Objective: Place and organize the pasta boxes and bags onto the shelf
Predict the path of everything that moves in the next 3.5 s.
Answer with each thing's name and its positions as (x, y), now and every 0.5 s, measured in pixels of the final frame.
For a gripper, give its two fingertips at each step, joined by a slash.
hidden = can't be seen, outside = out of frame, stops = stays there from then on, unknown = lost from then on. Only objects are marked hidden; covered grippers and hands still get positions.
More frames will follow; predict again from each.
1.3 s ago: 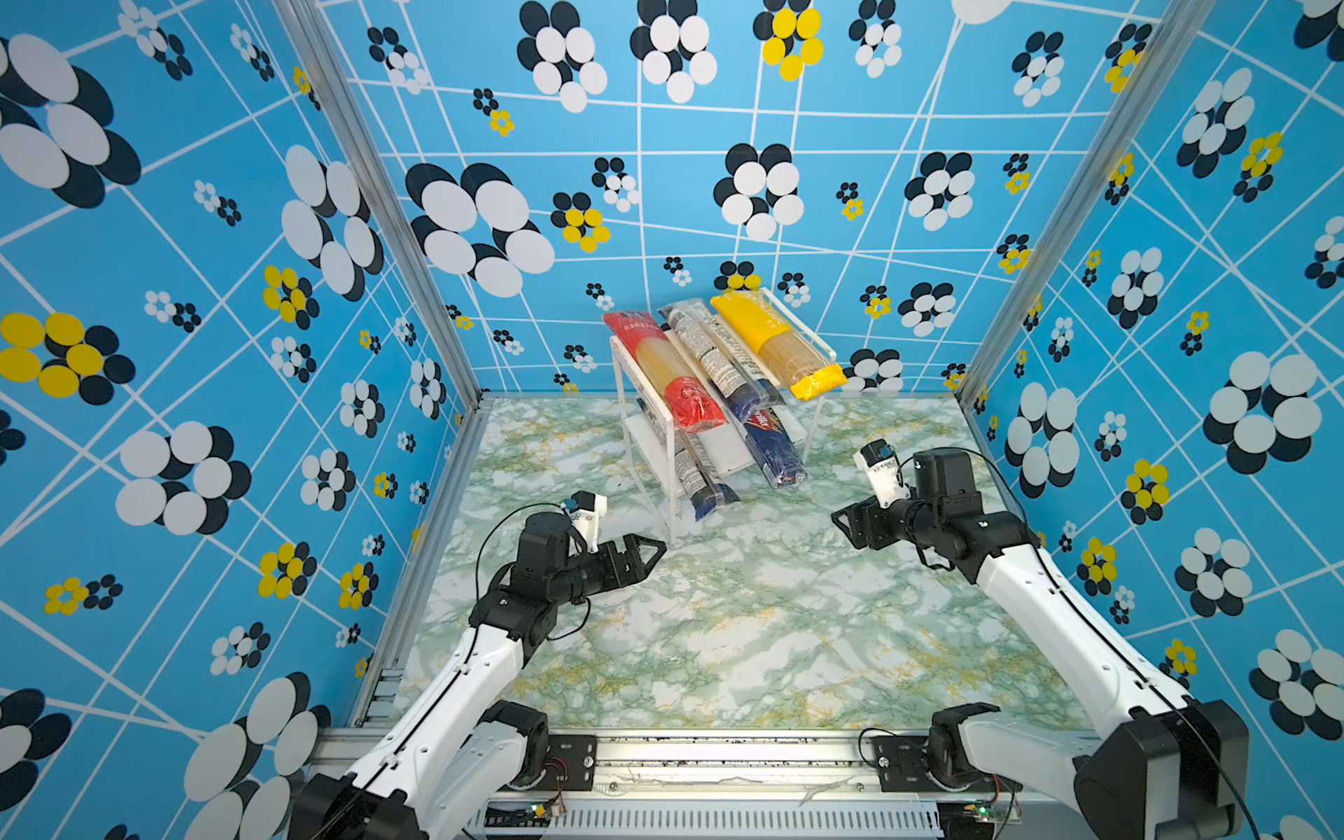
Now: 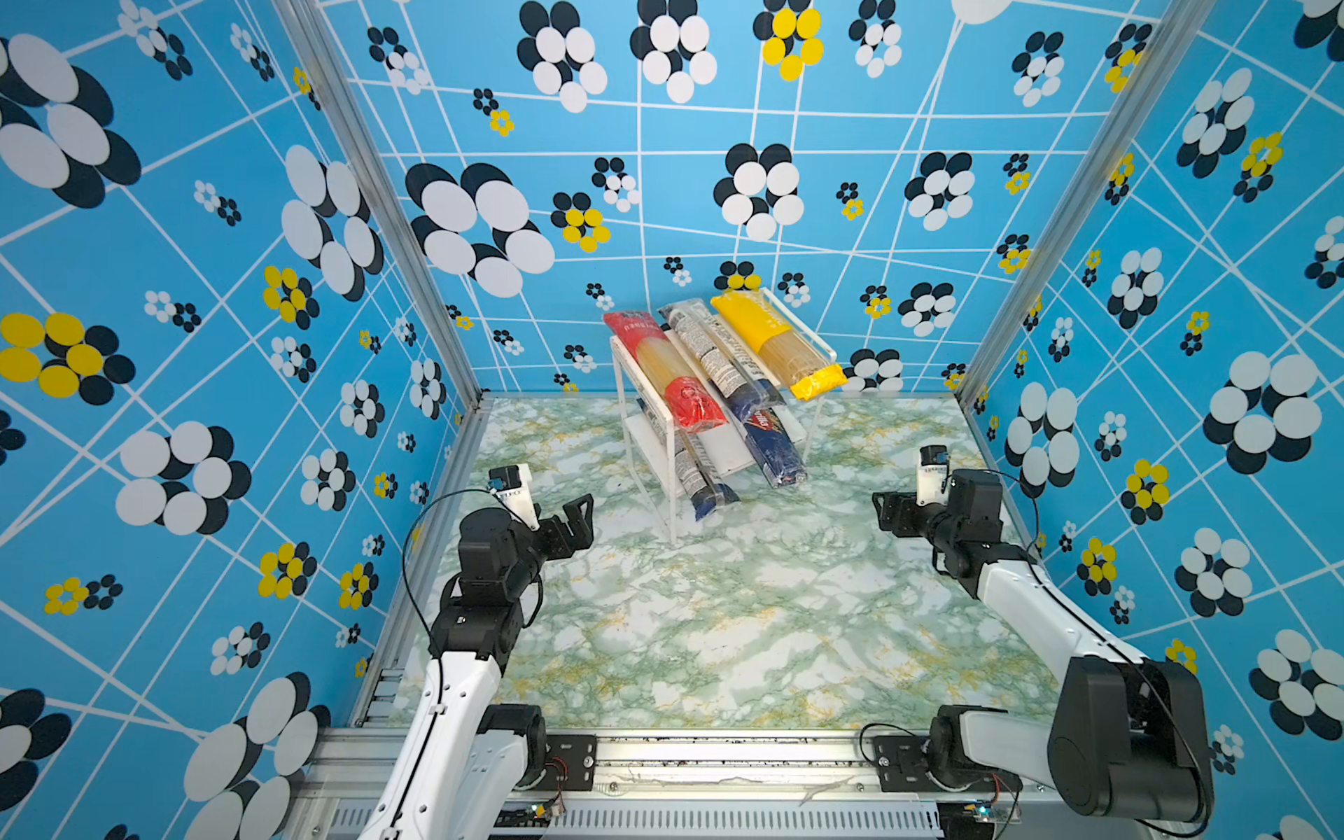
robot's left gripper: (540, 506)/(590, 498) (527, 511)/(579, 503) (517, 513)/(571, 504) (512, 513)/(565, 504) (524, 511)/(575, 507) (529, 505)/(579, 503) (535, 507)/(584, 506) (544, 502)/(594, 504)

